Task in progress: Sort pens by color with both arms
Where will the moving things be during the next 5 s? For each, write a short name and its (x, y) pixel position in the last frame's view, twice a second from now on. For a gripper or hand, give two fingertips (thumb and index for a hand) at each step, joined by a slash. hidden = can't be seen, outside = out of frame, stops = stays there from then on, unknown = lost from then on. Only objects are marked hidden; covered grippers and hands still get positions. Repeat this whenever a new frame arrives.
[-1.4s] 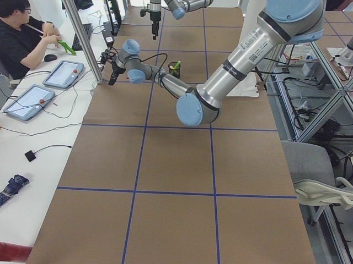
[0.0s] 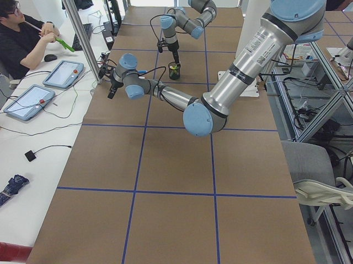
green highlighter: (175, 68) (175, 68) (175, 68) (175, 68) (175, 67) (175, 67) (175, 64) (174, 59) (159, 59) (140, 61) hidden
reacher stick with green handle: (49, 35) (47, 33) (45, 32) (44, 31) (44, 31) (45, 32) (46, 32) (46, 32) (46, 31) (45, 29) (39, 27)
hand on the left: (57, 36)/(56, 41) (55, 35)/(55, 39) (54, 33)/(55, 38) (54, 32)/(55, 37) (54, 33)/(55, 37) (54, 33)/(55, 38) (55, 33)/(55, 38) (55, 33)/(55, 38) (52, 30)/(53, 35) (48, 27)/(50, 32) (42, 27)/(45, 31)
hand on the right: (41, 30)/(42, 35) (40, 29)/(40, 34) (40, 28)/(38, 32) (40, 27)/(37, 32) (39, 27)/(37, 32) (39, 28)/(38, 33) (39, 28)/(39, 34) (39, 28)/(39, 34) (38, 25)/(36, 30) (37, 22)/(33, 25) (32, 20)/(29, 22)
robot's right gripper: (178, 66)/(177, 59) (179, 66)/(178, 61) (179, 64)/(178, 61) (179, 64)/(178, 61) (180, 64)/(179, 62) (180, 64)/(180, 63) (181, 61)/(181, 60) (181, 53)/(180, 52) (171, 50)/(171, 48) (149, 59)/(149, 58) (135, 65)/(135, 64)

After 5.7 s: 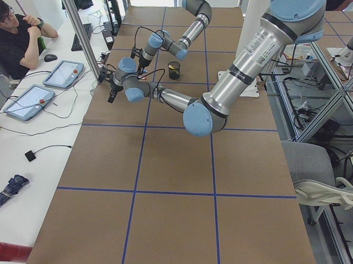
hand on the left: (34, 28)/(39, 31) (34, 28)/(40, 31) (31, 29)/(37, 30) stops
robot's left gripper: (110, 102)/(114, 90) (109, 102)/(114, 90) (109, 102)/(114, 90) (111, 94)/(116, 83) (128, 82)/(133, 70) (145, 65)/(148, 53) (162, 55)/(161, 44) (164, 58)/(163, 49) (167, 65)/(165, 56) (167, 68)/(166, 59) (168, 70)/(166, 61)
robot's right gripper: (137, 77)/(137, 75) (136, 79)/(136, 77) (135, 79)/(136, 74) (129, 66)/(130, 60) (126, 47)/(130, 41) (128, 35)/(132, 31) (129, 34)/(133, 30) (131, 34)/(134, 30) (133, 33)/(136, 29) (135, 27)/(138, 23) (140, 23)/(143, 19)

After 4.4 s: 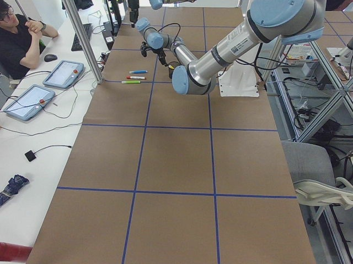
robot's left gripper: (167, 67)/(166, 58) (168, 69)/(166, 61) (168, 70)/(167, 62) (169, 69)/(168, 64) stops
robot's right gripper: (134, 27)/(137, 24) (140, 23)/(142, 19) stops

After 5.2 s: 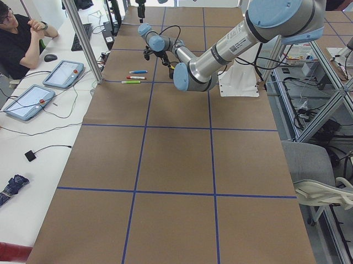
yellow highlighter: (174, 68) (173, 62) (171, 56) (161, 50) (137, 52) (121, 57) (118, 66) (115, 75) (119, 82) (125, 88) (127, 91)
reacher stick with green handle: (31, 22) (33, 24) (34, 27) (36, 29) (36, 29) (37, 29) stops
hand on the left: (31, 29)/(37, 29) (35, 28)/(39, 31) (39, 28)/(41, 32) (42, 28)/(43, 33) (42, 28)/(43, 33) (43, 28)/(43, 33) (43, 29)/(44, 34) (44, 30)/(45, 34) (44, 30)/(44, 34) (44, 30)/(44, 35) (47, 30)/(48, 35)
robot's left gripper: (170, 67)/(170, 65) (171, 62)/(171, 60) (170, 53)/(170, 51) (157, 46)/(157, 44) (138, 47)/(138, 45) (122, 52)/(122, 50) (120, 62)/(120, 60) (120, 73)/(121, 71) (125, 80)/(125, 79) (126, 81)/(126, 79) (127, 82)/(127, 76)

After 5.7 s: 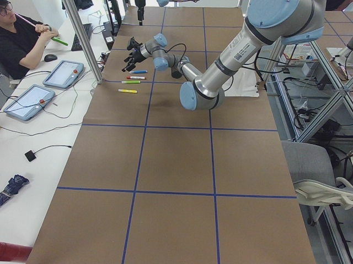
robot's left gripper: (123, 71)/(125, 63) (114, 81)/(117, 71) (117, 111)/(124, 100) (110, 138)/(120, 127) (116, 160)/(125, 147) (126, 179)/(133, 164) (127, 187)/(135, 169) (135, 192)/(141, 173) stops
robot's right gripper: (141, 26)/(143, 21) (141, 26)/(143, 20) (146, 29)/(146, 24) (149, 21)/(151, 16) (155, 13)/(156, 9) (160, 9)/(162, 6) (163, 7)/(165, 3) (165, 6)/(167, 3) (167, 7)/(169, 4) stops

